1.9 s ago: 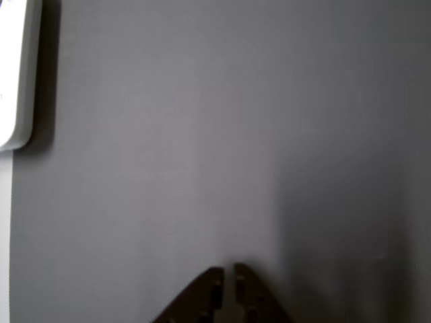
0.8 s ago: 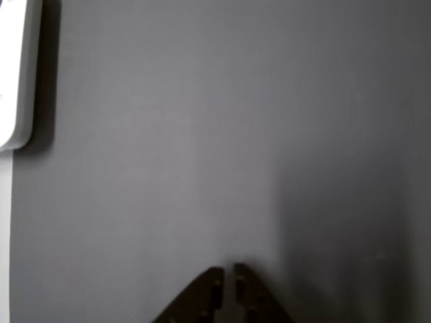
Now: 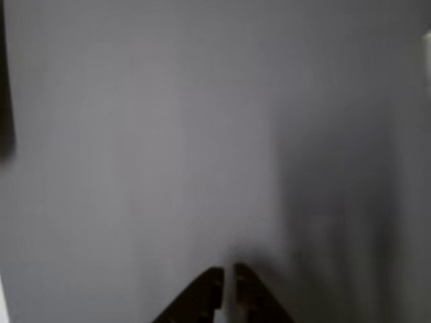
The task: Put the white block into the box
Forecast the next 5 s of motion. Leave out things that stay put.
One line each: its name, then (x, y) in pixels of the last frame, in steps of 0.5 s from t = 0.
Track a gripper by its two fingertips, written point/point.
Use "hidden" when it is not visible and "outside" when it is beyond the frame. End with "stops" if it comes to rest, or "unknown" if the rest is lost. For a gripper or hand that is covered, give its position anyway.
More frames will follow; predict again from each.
white block: (428, 59) (372, 147) (303, 195) (250, 223) (247, 218) (254, 200) (205, 206) (192, 210) (178, 215) (167, 221) (164, 237)
black gripper: (218, 269)/(238, 264) (218, 269)/(238, 265) (218, 270)/(238, 266) (218, 270)/(239, 266) (218, 269)/(239, 265) (218, 269)/(239, 265) (210, 270)/(239, 266) (164, 269)/(239, 265) (119, 269)/(238, 264) (84, 268)/(238, 263) (93, 266)/(238, 263)

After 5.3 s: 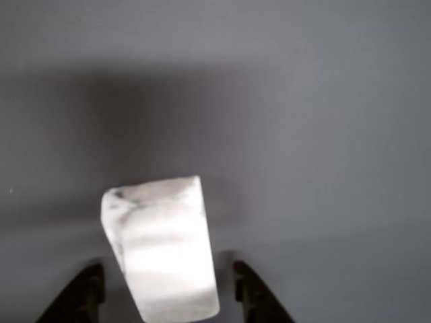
white block: (163, 247) (164, 248) (170, 255) (185, 259) (195, 259) (195, 259) (195, 260) (195, 260) (196, 260) (196, 260) (187, 262)
black gripper: (99, 265)/(238, 262) (115, 263)/(238, 262) (120, 261)/(238, 262) (138, 262)/(241, 263) (151, 262)/(243, 263) (151, 262)/(243, 263) (151, 263)/(243, 263) (151, 263)/(243, 264) (151, 263)/(243, 264) (151, 263)/(243, 264) (140, 263)/(239, 263)

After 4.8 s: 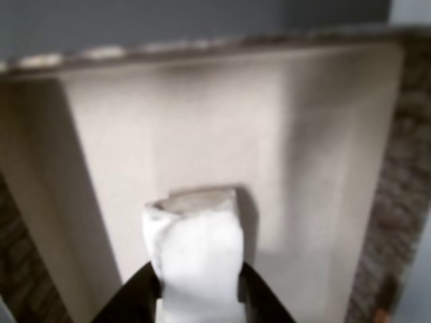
white block: (196, 260) (175, 252) (165, 239) (170, 244) hidden hidden hidden hidden hidden hidden hidden
black gripper: (151, 263)/(243, 264) (101, 268)/(237, 263) (50, 277)/(237, 263) (72, 276)/(238, 263) (128, 273)/(238, 264) (184, 271)/(239, 264) (218, 269)/(239, 264) stops

